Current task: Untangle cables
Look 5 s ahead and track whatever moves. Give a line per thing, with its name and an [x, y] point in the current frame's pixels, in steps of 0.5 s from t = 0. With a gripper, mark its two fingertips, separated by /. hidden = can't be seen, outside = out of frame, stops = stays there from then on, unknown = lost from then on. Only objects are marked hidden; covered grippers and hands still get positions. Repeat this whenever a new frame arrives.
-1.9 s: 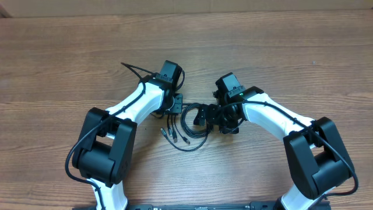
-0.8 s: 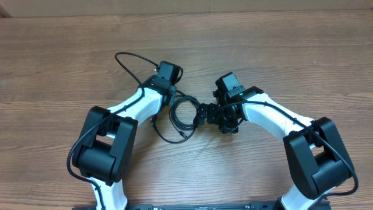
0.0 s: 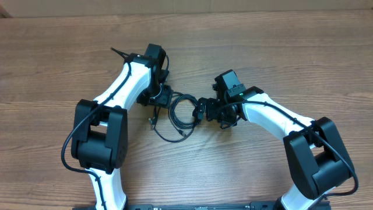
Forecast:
black cable bundle: [178, 114] [178, 113] [176, 110] [179, 110] [183, 112] [193, 118] [201, 117] [202, 109] [196, 100] [195, 96] [196, 100]
robot's left gripper: [151, 105]/[168, 107] [143, 90]/[160, 93] [145, 87]/[168, 90] [166, 99]/[179, 100] [175, 106]/[176, 106] [194, 102]/[195, 103] [198, 105]/[198, 105] [199, 93]/[199, 94] [189, 82]/[189, 82] [184, 79]/[184, 79] [186, 84]/[186, 84]
robot's right gripper: [195, 115]/[218, 119] [195, 115]/[218, 120] [196, 116]/[218, 120] [196, 116]/[219, 121] [198, 119]/[222, 124] [214, 115]/[223, 118] [220, 100]/[226, 108] [219, 87]/[227, 105] [220, 90]/[230, 108] [219, 99]/[224, 107] [212, 101]/[215, 105]

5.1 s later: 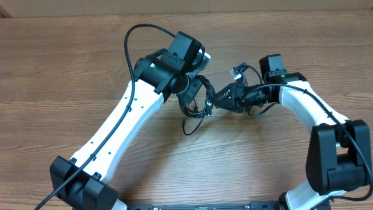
black cable bundle: [196, 101] [198, 102] [197, 105] [200, 114] [210, 124] [210, 118] [210, 119] [212, 120] [213, 120] [215, 119] [208, 110]
robot's left gripper: [188, 86]/[188, 86] [192, 88]/[193, 88] [189, 90]/[190, 91] [196, 100]/[196, 100] [211, 110]/[211, 110] [212, 100]/[212, 101] [212, 99]/[213, 100] [214, 100]/[214, 101] [214, 100]/[214, 100] [216, 97]/[217, 98] [208, 89]/[209, 89]
robot's right gripper: [212, 101]/[215, 104] [218, 105]/[219, 106] [218, 104]/[223, 107] [217, 98]/[221, 101] [224, 89]/[228, 100] [217, 94]/[222, 106] [214, 95]/[218, 106] [215, 92]/[221, 103] [216, 97]/[216, 97] [208, 101]/[208, 101] [208, 100]/[208, 100]

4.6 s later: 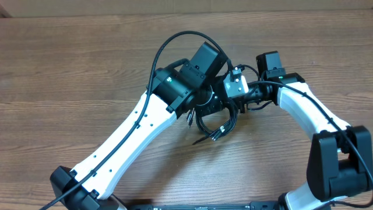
black cable bundle: [215, 118] [206, 108] [196, 99] [169, 99] [179, 103] [189, 106] [192, 109] [190, 111] stops
robot's left gripper: [216, 95]/[216, 96] [209, 88]/[209, 89] [186, 82]/[187, 82] [150, 78]/[150, 78] [172, 95]/[172, 95] [184, 94]/[184, 94] [187, 97]/[187, 97] [183, 102]/[183, 102] [183, 101]/[183, 101] [183, 102]/[184, 102] [185, 103]/[185, 103]
robot's right gripper: [208, 100]/[208, 100] [209, 96]/[210, 99] [228, 89]/[242, 104] [232, 97]/[249, 111] [233, 107]/[248, 116] [216, 106]/[226, 111] [217, 107]/[222, 110] [216, 114]/[216, 114] [212, 115]/[212, 115] [210, 113]/[210, 113] [206, 114]/[206, 114]

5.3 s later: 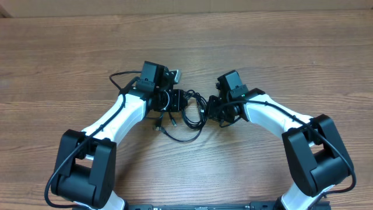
black cable bundle: [188, 113] [189, 116] [189, 118] [192, 112] [195, 105] [195, 103] [195, 91] [196, 87] [198, 85] [201, 93] [204, 100]
robot's left gripper: [186, 104]/[186, 104] [191, 106]/[191, 106] [194, 108]/[194, 108] [190, 97]/[190, 97] [190, 94]/[190, 94] [189, 94]/[189, 94] [185, 77]/[186, 77] [186, 74]/[186, 74] [189, 79]/[189, 79] [192, 89]/[192, 89] [200, 95]/[200, 95]
robot's right gripper: [206, 115]/[206, 115] [202, 114]/[202, 114] [195, 113]/[195, 113] [186, 114]/[189, 115] [209, 103]/[218, 109] [210, 117]/[216, 121] [197, 128]/[207, 131] [198, 117]/[202, 118] [205, 109]/[205, 109] [217, 92]/[217, 92] [223, 83]/[223, 83]

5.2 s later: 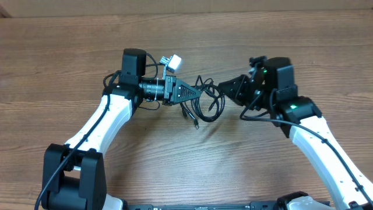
black cable bundle: [205, 102] [203, 95] [203, 97] [200, 99] [201, 103] [207, 106] [215, 103] [215, 98] [214, 99] [207, 98] [207, 99]
robot's left gripper: [200, 94]/[200, 94] [202, 84]/[202, 84] [197, 80]/[197, 80] [196, 81]/[196, 81] [203, 87]/[203, 87] [209, 88]/[209, 88] [182, 78]/[183, 73] [206, 94]/[210, 97] [218, 96]/[218, 96] [206, 99]/[206, 99] [206, 100]/[206, 100]
robot's right gripper: [219, 89]/[219, 89] [195, 105]/[208, 109] [211, 103]/[215, 104] [214, 101]/[223, 104] [193, 110]/[205, 107] [190, 104]/[194, 104] [205, 91]/[205, 91] [207, 78]/[207, 78] [204, 78]/[204, 78] [216, 75]/[225, 86] [208, 98]/[208, 98]

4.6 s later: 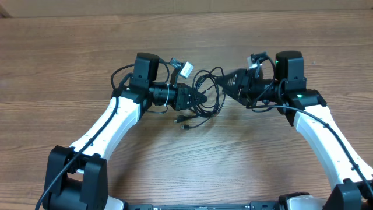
black cable bundle: [206, 97] [207, 99] [204, 94] [199, 87] [209, 97] [215, 112] [212, 116] [212, 120] [204, 112] [223, 37] [191, 87]
robot's left gripper: [206, 99]/[206, 99] [207, 100]/[207, 100] [198, 85]/[198, 85] [191, 73]/[191, 73] [180, 62]/[182, 66] [175, 80]/[183, 82] [190, 111]/[203, 111] [201, 124]/[212, 126] [199, 111]/[199, 111] [208, 22]/[208, 22] [179, 76]/[191, 79]
robot's right gripper: [217, 82]/[223, 89] [206, 99]/[206, 99] [208, 91]/[208, 91] [209, 86]/[209, 86] [235, 103]/[235, 103] [222, 99]/[222, 99] [222, 104]/[230, 108] [234, 111]/[251, 120] [222, 116]/[242, 122] [222, 118]/[246, 125] [234, 114]/[259, 125]

